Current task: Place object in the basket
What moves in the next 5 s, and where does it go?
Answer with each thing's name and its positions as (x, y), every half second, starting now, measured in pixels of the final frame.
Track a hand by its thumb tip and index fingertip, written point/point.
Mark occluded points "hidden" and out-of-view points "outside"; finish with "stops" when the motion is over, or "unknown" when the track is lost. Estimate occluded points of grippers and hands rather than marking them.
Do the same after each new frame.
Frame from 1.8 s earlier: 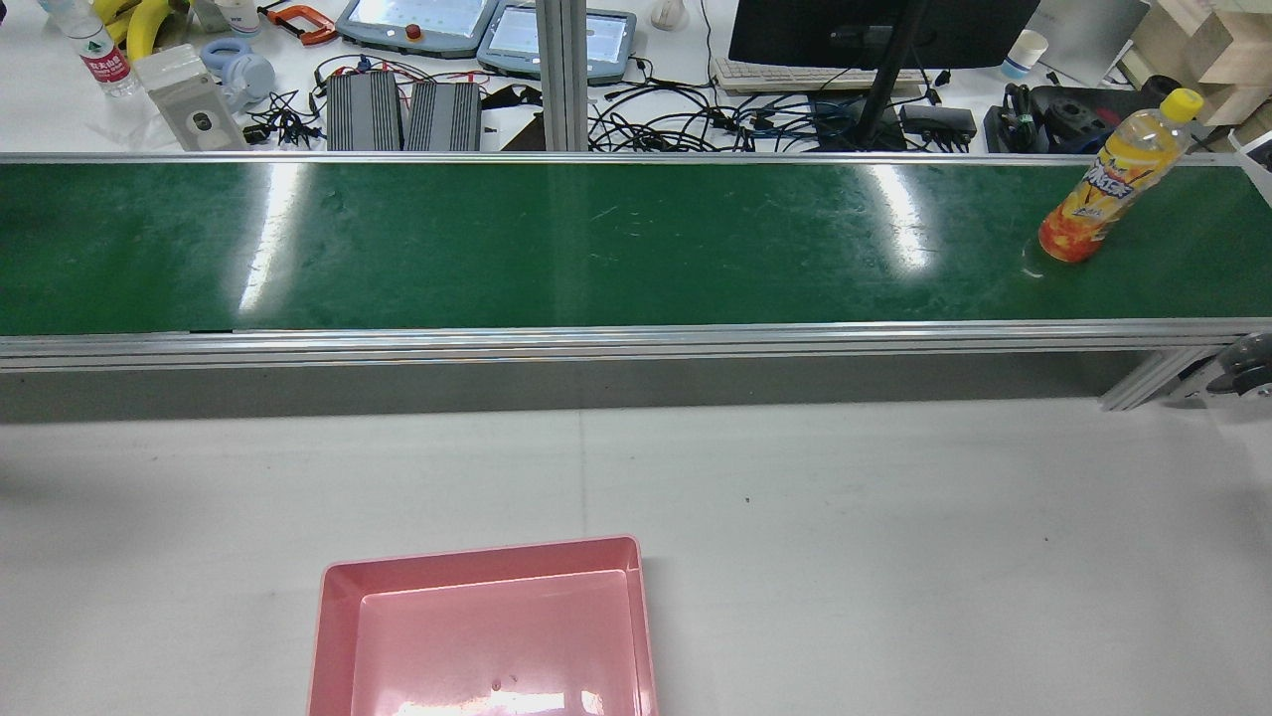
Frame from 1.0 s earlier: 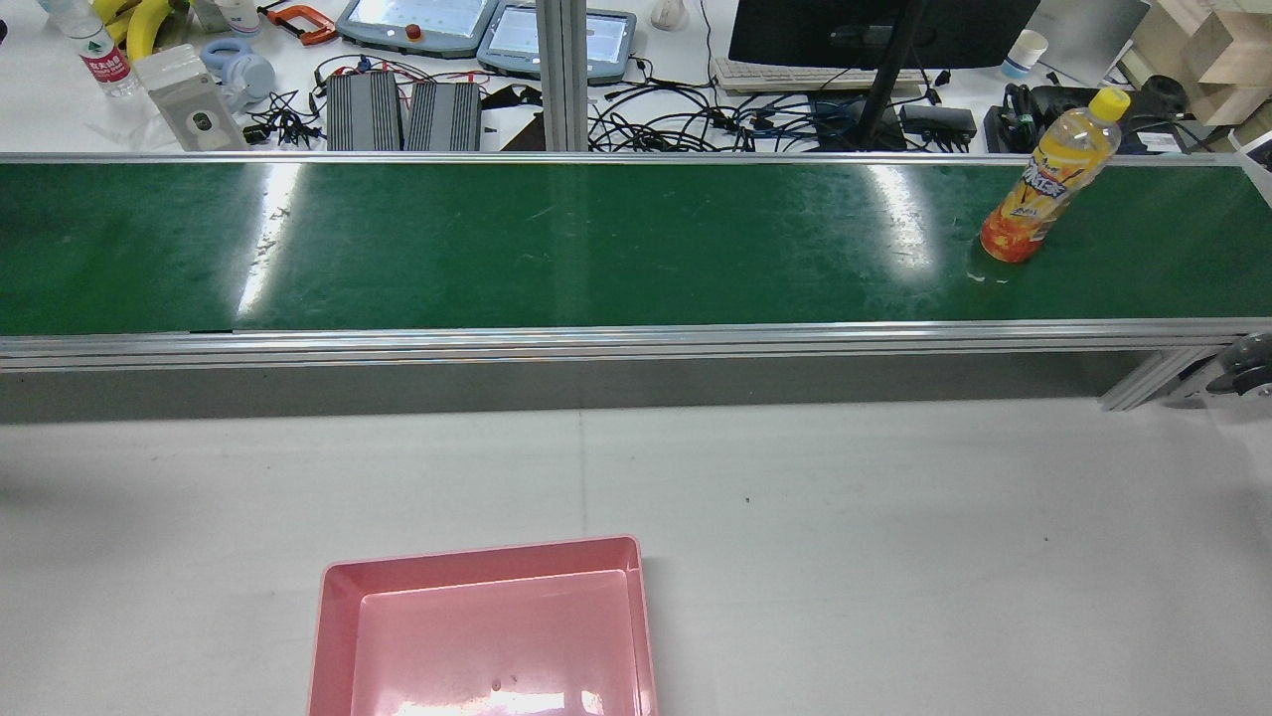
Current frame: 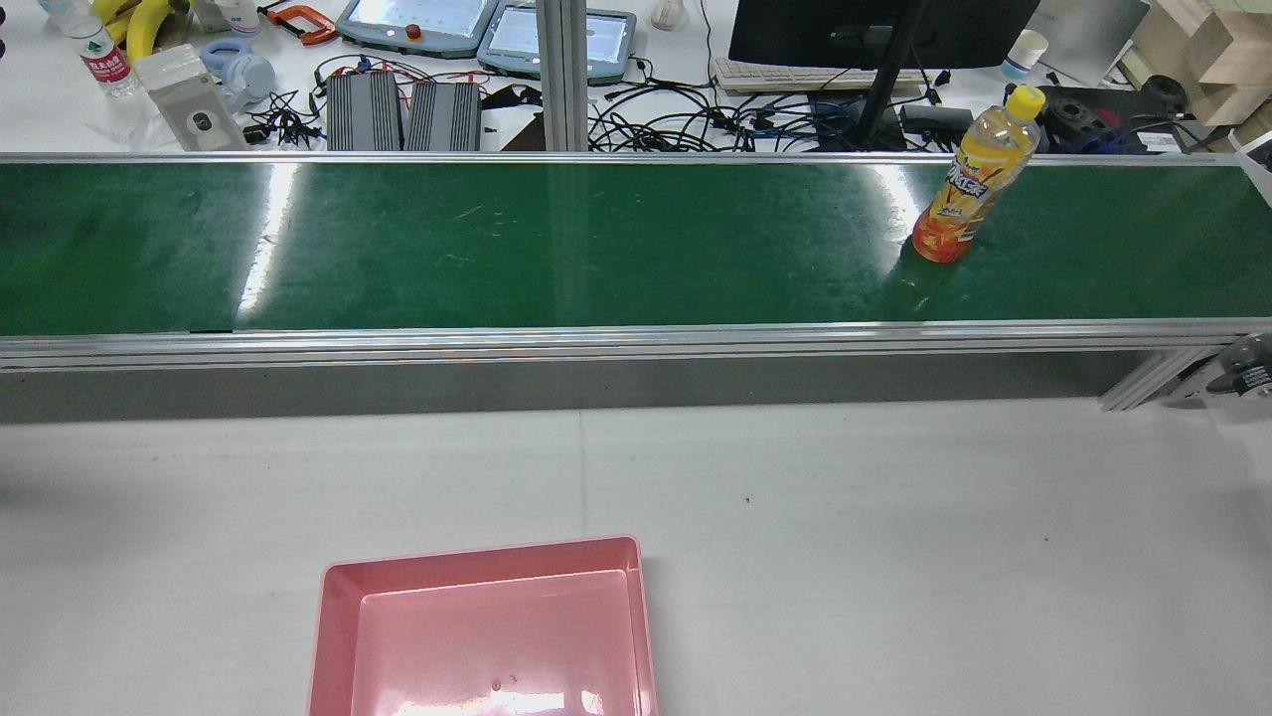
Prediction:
orange drink bottle with yellow cap: (978, 175) (936, 175) (894, 175) (853, 175) (812, 175) (769, 174) (724, 173) (682, 173) (641, 173) (598, 173) (552, 173)

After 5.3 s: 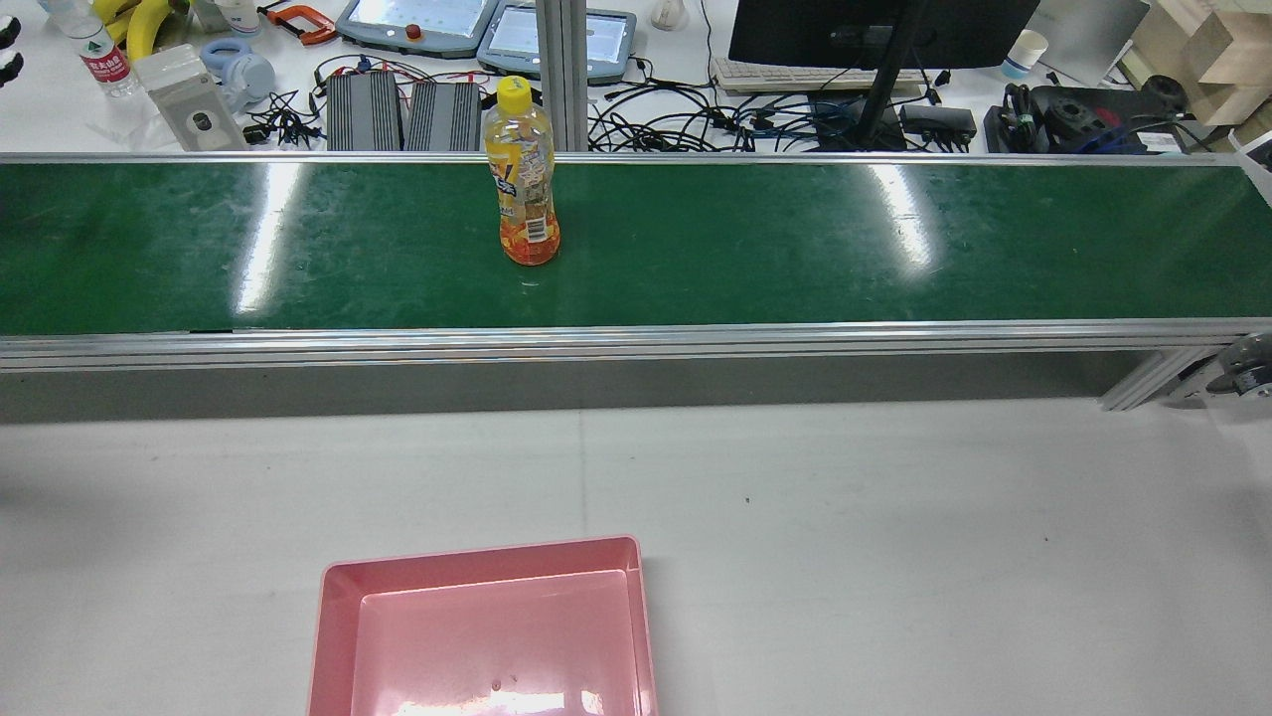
orange drink bottle with yellow cap: (523, 173) (478, 172) (432, 171) (385, 169) (339, 171) (291, 171) (244, 171) (197, 170) (162, 163) (133, 152) (184, 184)
left robot hand: (0, 99)/(0, 0) (35, 126)/(71, 0) (81, 141)/(127, 0) (93, 150)/(140, 2) (99, 158)/(146, 4) (133, 182)/(184, 33) (155, 195)/(209, 53) (162, 192)/(223, 50) (166, 161)/(217, 65) (165, 97)/(178, 84) (219, 130)/(233, 119)

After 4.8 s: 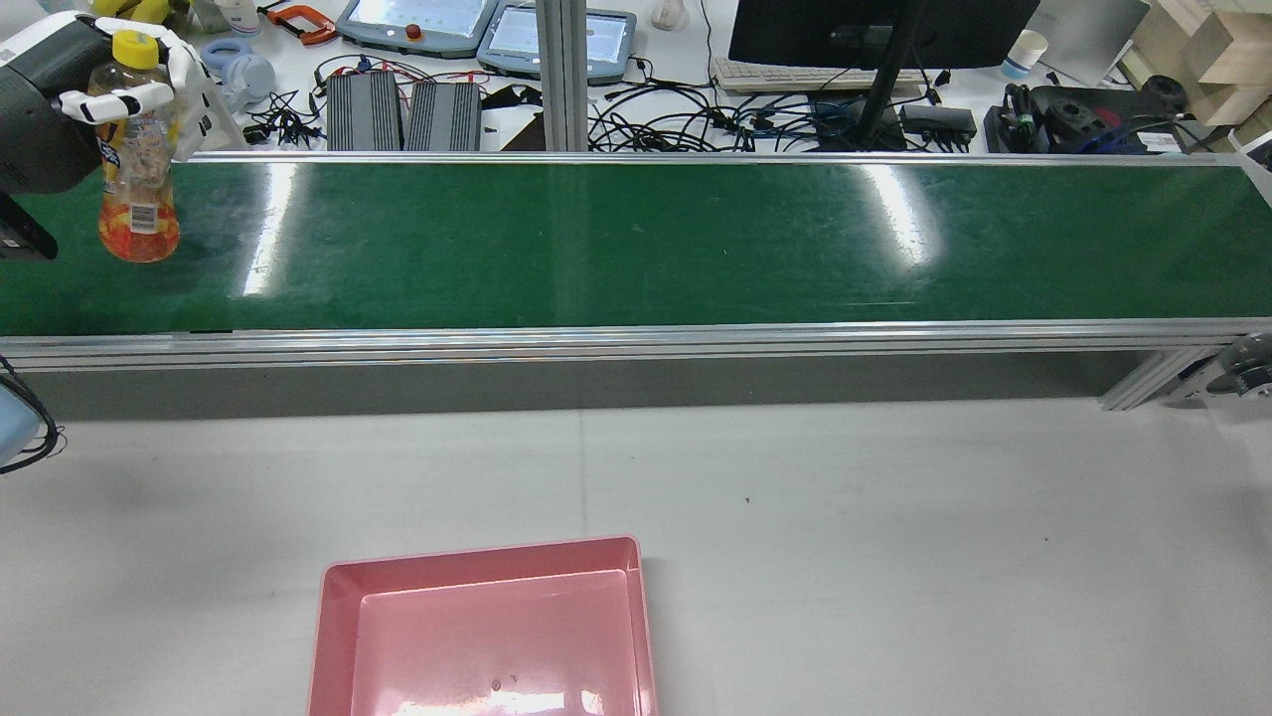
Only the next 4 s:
orange drink bottle with yellow cap: (137, 149) (282, 257) (390, 404) (489, 572) (511, 602) (529, 595) (511, 587) (509, 587) (521, 581)
left robot hand: (171, 92)/(185, 82) (320, 212)/(334, 200) (440, 373)/(459, 359) (560, 561)/(575, 549) (584, 606)/(599, 586) (550, 650)/(604, 581) (528, 666)/(660, 423) (525, 660)/(662, 406) (507, 615)/(646, 364)

